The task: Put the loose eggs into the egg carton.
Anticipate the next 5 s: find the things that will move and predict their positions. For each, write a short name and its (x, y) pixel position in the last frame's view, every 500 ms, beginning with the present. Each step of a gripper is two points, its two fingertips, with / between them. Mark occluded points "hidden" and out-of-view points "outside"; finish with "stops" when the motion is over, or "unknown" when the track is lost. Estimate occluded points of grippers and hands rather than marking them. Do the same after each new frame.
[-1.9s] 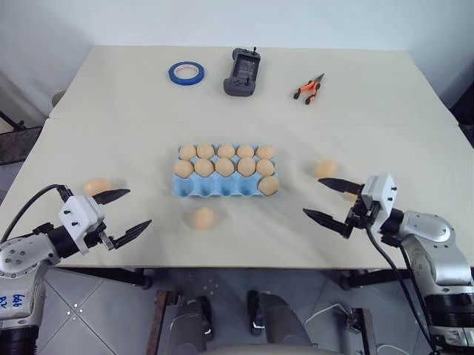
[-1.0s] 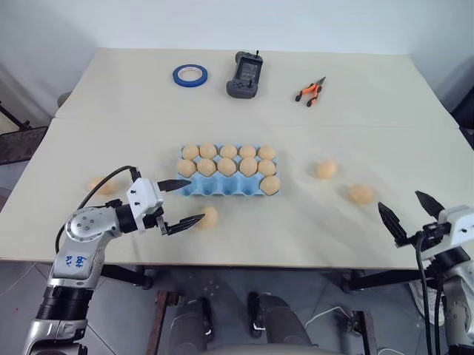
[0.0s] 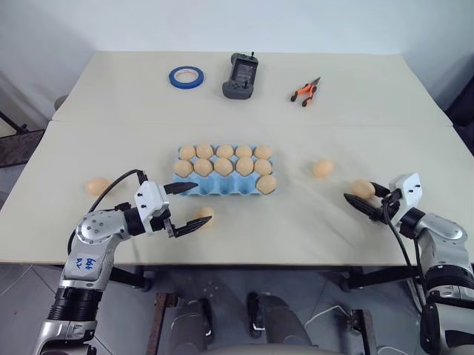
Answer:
brown egg: (362, 190) (304, 183) (246, 176) (237, 179) (239, 184) (236, 184) (234, 185) stops
brown egg: (323, 169) (321, 168) (320, 168) (318, 167) (316, 167) (312, 167) (311, 166) (287, 155) (220, 175) (209, 186) (208, 188)
brown egg: (204, 217) (201, 220) (199, 222) (198, 222) (197, 222) (195, 222) (193, 223) (190, 224) stops
brown egg: (98, 187) (94, 189) (90, 192) (89, 192) (90, 192) (86, 194) (82, 196) (78, 198) stops
left gripper: (199, 184)/(213, 216) (179, 186)/(197, 214) (160, 187)/(181, 213) (164, 183)/(184, 209) (176, 179)/(195, 207) (183, 179)/(201, 208) (180, 180)/(198, 208) (162, 175)/(185, 201) (145, 184)/(170, 207) (138, 186)/(166, 207) (137, 203)/(160, 227)
right gripper: (369, 182)/(344, 194) (308, 171)/(289, 187) (246, 160)/(234, 180) (288, 165)/(270, 186) (354, 176)/(327, 194) (349, 166)/(322, 180) (323, 159)/(301, 170) (293, 147)/(273, 160) (223, 164)/(209, 186) (223, 157)/(211, 189) (284, 184)/(275, 218)

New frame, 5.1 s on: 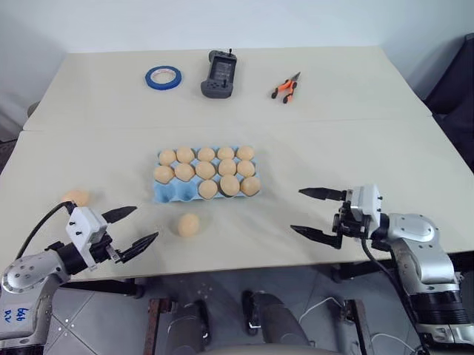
brown egg: (230, 185) (231, 185) (233, 185) (235, 184) (238, 184) (237, 184) (239, 185) (239, 186) (236, 186) stops
brown egg: (207, 189) (209, 189) (211, 188) (214, 188) (216, 187) (216, 188) (218, 188) (218, 189) (215, 189) stops
brown egg: (188, 225) (190, 225) (192, 218) (193, 202) (195, 185) (193, 187) (195, 187) (195, 188) (192, 188) stops
brown egg: (76, 199) (77, 198) (80, 197) (84, 195) (87, 193) (86, 193) (86, 194) (86, 195) (83, 195) (106, 194) (141, 192)
left gripper: (137, 207)/(159, 232) (166, 208)/(182, 236) (189, 200)/(203, 227) (193, 181)/(208, 206) (198, 163)/(213, 185) (134, 181)/(161, 200) (63, 207)/(101, 208) (59, 204)/(94, 201) (73, 191)/(97, 190) (91, 185)/(114, 191) (115, 183)/(138, 198)
right gripper: (298, 191)/(290, 226) (298, 194)/(291, 232) (296, 195)/(289, 234) (293, 193)/(285, 232) (290, 192)/(281, 229) (284, 192)/(275, 230) (274, 190)/(266, 228) (267, 191)/(260, 228) (265, 192)/(258, 228) (268, 191)/(261, 227) (275, 189)/(266, 224)

